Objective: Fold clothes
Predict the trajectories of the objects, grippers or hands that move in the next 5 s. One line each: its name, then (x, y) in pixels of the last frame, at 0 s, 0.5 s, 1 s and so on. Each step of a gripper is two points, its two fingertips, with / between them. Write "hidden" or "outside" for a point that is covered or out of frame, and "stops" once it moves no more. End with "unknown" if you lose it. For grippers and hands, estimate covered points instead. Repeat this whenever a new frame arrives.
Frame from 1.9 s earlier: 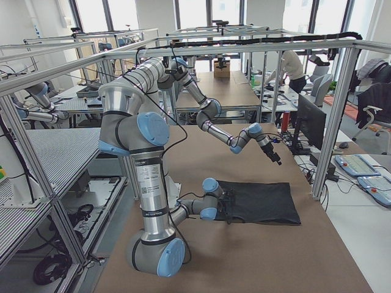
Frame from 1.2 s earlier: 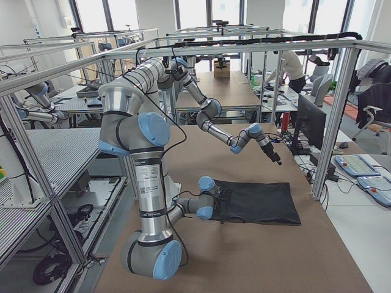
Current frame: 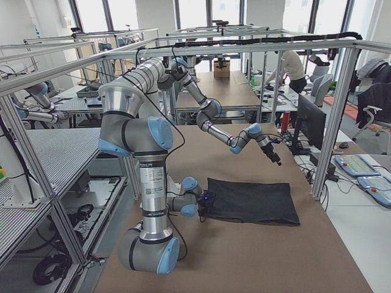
left gripper: (202, 222)/(203, 220) (205, 216)/(206, 215) (207, 210)/(209, 209) (210, 205)/(211, 204) (210, 203)/(211, 201) (209, 202)/(211, 201) (209, 203)/(210, 201) (209, 203)/(210, 201) (207, 201)/(208, 200) (204, 200)/(206, 199) (202, 199)/(203, 197)
right gripper: (279, 165)/(281, 164) (272, 166)/(275, 165) (265, 167)/(270, 166) (255, 167)/(262, 167) (236, 168)/(241, 167) (224, 171)/(228, 171) (215, 176)/(219, 176) (211, 180)/(214, 180) (209, 177)/(211, 177) (207, 174)/(209, 173) (205, 170)/(207, 169)

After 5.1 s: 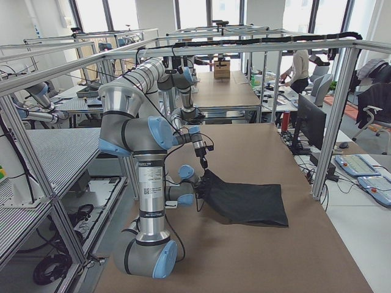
black garment: (243, 201) (242, 202) (240, 203) (244, 203) (248, 204) (250, 204) stops
left gripper: (202, 198)/(203, 197) (204, 197)/(205, 196) (208, 196)/(209, 195) (221, 197)/(222, 196) (233, 198)/(235, 197) (240, 199)/(241, 198) (243, 200)/(244, 199) (246, 201)/(248, 200) (249, 201)/(251, 200) (252, 202)/(253, 201) (258, 206)/(260, 204)
right gripper: (205, 169)/(206, 168) (209, 167)/(210, 167) (213, 166)/(215, 165) (225, 165)/(227, 164) (237, 164)/(239, 163) (243, 165)/(246, 164) (247, 166)/(251, 165) (251, 167)/(256, 166) (254, 160)/(261, 159) (258, 151)/(265, 151) (261, 147)/(268, 146)

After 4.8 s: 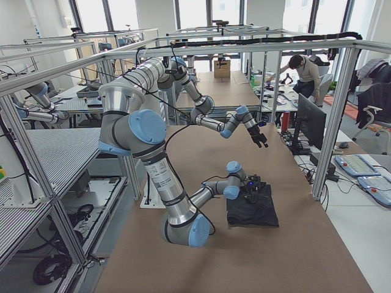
black garment: (252, 204) (252, 205) (252, 206) (252, 206) (252, 206) (253, 207) (255, 209) (257, 211) (260, 213) (263, 216) (263, 216)
left gripper: (253, 202)/(255, 201) (263, 209)/(266, 207) (270, 214)/(272, 211) (268, 213)/(271, 211) (267, 213)/(269, 211) (267, 214)/(269, 212) (270, 215)/(272, 214) (273, 217)/(274, 215) (275, 220)/(277, 218) (278, 224)/(280, 222) (293, 235)/(296, 233)

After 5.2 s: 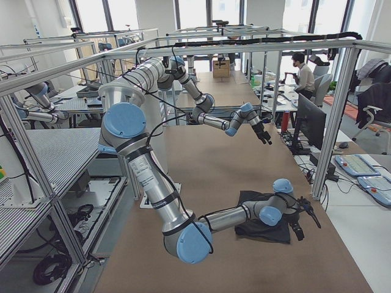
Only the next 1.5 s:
left gripper: (299, 240)/(303, 237) (319, 283)/(326, 278) outside outside
right gripper: (265, 143)/(271, 144) (262, 133)/(265, 133) (255, 124)/(258, 123) (250, 119)/(253, 118)

